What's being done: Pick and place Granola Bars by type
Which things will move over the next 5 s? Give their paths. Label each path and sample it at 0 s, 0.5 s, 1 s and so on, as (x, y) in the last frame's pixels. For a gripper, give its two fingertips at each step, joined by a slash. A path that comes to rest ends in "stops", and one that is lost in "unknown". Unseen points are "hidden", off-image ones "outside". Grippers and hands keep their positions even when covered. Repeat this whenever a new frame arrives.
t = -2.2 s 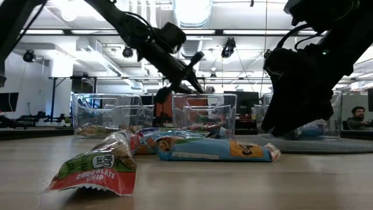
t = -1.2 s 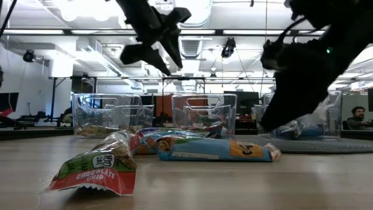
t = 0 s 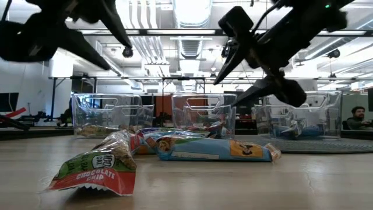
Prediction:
red chocolate chip granola bar: (106, 160) (106, 160) (106, 160) (106, 160) (113, 115) (125, 41) (136, 49) (147, 57) (154, 57) (159, 54) (164, 53)
robot's left gripper: (109, 66)/(126, 49) (97, 90)/(129, 68) (102, 104)/(138, 84) (107, 149)/(141, 133) (87, 162)/(109, 156) (139, 44)/(142, 41) (149, 59)/(150, 58) (155, 60)/(157, 59) (161, 56)/(162, 55) (168, 52)/(170, 51) (171, 52)/(174, 49)
robot's right gripper: (215, 87)/(231, 104) (231, 97)/(243, 114) (231, 96)/(242, 113) (230, 97)/(241, 113) (230, 97)/(241, 113) (210, 54)/(219, 78) (185, 7)/(193, 39) (171, 13)/(182, 45) (174, 34)/(186, 61) (174, 34)/(185, 61) (177, 41)/(183, 55)

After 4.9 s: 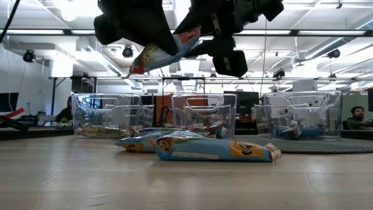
red chocolate chip granola bar: (164, 52) (171, 63) (194, 70) (210, 86) (208, 114) (207, 125) stops
robot's left gripper: (171, 52)/(173, 51) (140, 67)/(148, 63) (97, 81)/(109, 73) (104, 74)/(116, 66) (108, 77)/(119, 70) (132, 104)/(142, 101) (159, 96)/(169, 91) (162, 105)/(172, 99) (157, 112)/(163, 110) (151, 134)/(158, 131) (149, 138)/(153, 138)
robot's right gripper: (176, 39)/(183, 56) (181, 52)/(183, 58) (204, 51)/(206, 54) (211, 78)/(213, 79) (203, 65)/(211, 67) (235, 39)/(241, 46) (251, 41)/(259, 47) (262, 32)/(269, 42) (274, 25)/(280, 37) (272, 25)/(278, 37) (264, 25)/(272, 35)

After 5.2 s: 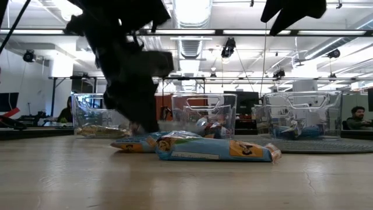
dark blue granola bar: (167, 129) hidden hidden hidden hidden hidden hidden hidden hidden (212, 5) (251, 30)
robot's left gripper: (153, 133)/(155, 132) (190, 4)/outside outside outside outside outside outside outside (207, 0)/outside (197, 20)/(200, 6) (175, 25)/(178, 13)
robot's right gripper: (264, 23)/(271, 34) outside outside outside outside outside outside outside outside outside (255, 25)/(255, 26)

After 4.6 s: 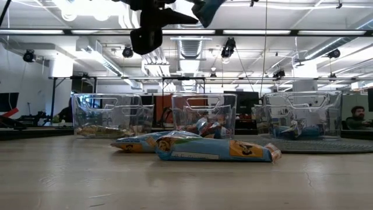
dark blue granola bar: (212, 5) (261, 36) (289, 63) (287, 83) (286, 103) (284, 124) stops
blue and orange granola bar: (160, 142) (160, 142) (160, 142) (160, 142) (160, 142) (160, 142) (160, 142) (160, 142) (167, 142) (179, 141) (179, 142)
robot's left gripper: (194, 21)/(197, 7) (174, 27)/(178, 15) (175, 31)/(179, 20) (174, 30)/(178, 18) (172, 39)/(177, 29) (159, 61)/(165, 52) (144, 89)/(150, 80) (136, 108)/(138, 102) (139, 138)/(141, 137) (154, 137)/(156, 138) (157, 118)/(162, 116)
robot's right gripper: outside (267, 32)/(267, 32) (295, 58)/(296, 58) (297, 85)/(298, 85) (291, 93)/(294, 91) (277, 87)/(281, 88) (267, 63)/(267, 72) (269, 51)/(271, 64) (280, 39)/(280, 57) (281, 39)/(281, 57) (282, 42)/(282, 60)

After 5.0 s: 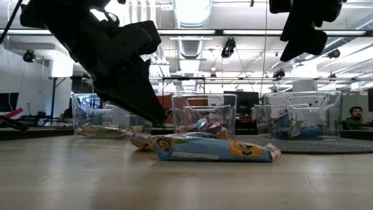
blue and orange granola bar: (179, 142) (178, 141) (178, 141) (173, 139) (152, 133) (131, 126) (118, 123) (117, 125) stops
blue and orange granola bar: (213, 149) (213, 149) (213, 149) (213, 149) (213, 149) (213, 149) (213, 149) (213, 149) (213, 149) (211, 149) (199, 141)
robot's left gripper: (157, 118)/(162, 116) (156, 128)/(159, 131) (158, 146)/(159, 150) (156, 136)/(158, 135) (125, 44)/(129, 41) (103, 82)/(108, 82) (111, 88)/(122, 85) (154, 42)/(160, 29) (180, 108)/(187, 100) (179, 137)/(184, 136) (176, 149)/(182, 152)
robot's right gripper: (282, 42)/(282, 60) (292, 60)/(293, 75) (289, 59)/(290, 74) (286, 60)/(287, 74) (277, 59)/(279, 72) (272, 56)/(275, 70) (272, 56)/(275, 69) (271, 57)/(274, 69) (272, 56)/(275, 70) (275, 56)/(278, 70) (277, 59)/(279, 73)

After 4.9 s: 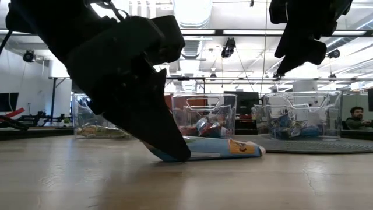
blue and orange granola bar: (203, 149) (183, 109) (135, 98) (108, 99) (111, 115) (112, 122) stops
robot's left gripper: (176, 154)/(183, 156) (171, 110)/(173, 110) (116, 52)/(119, 51) (120, 91)/(124, 88) (135, 57)/(144, 49) outside (140, 21)/(137, 3) (121, 26)/(118, 10) (112, 36)/(109, 21) (109, 42)/(106, 28) (96, 37)/(93, 25)
robot's right gripper: (276, 58)/(279, 72) (279, 66)/(282, 78) (277, 68)/(280, 79) (275, 67)/(279, 79) (274, 66)/(279, 78) (261, 14)/(260, 41) (278, 5)/(271, 31) (303, 23)/(295, 45) (304, 42)/(296, 61) stops

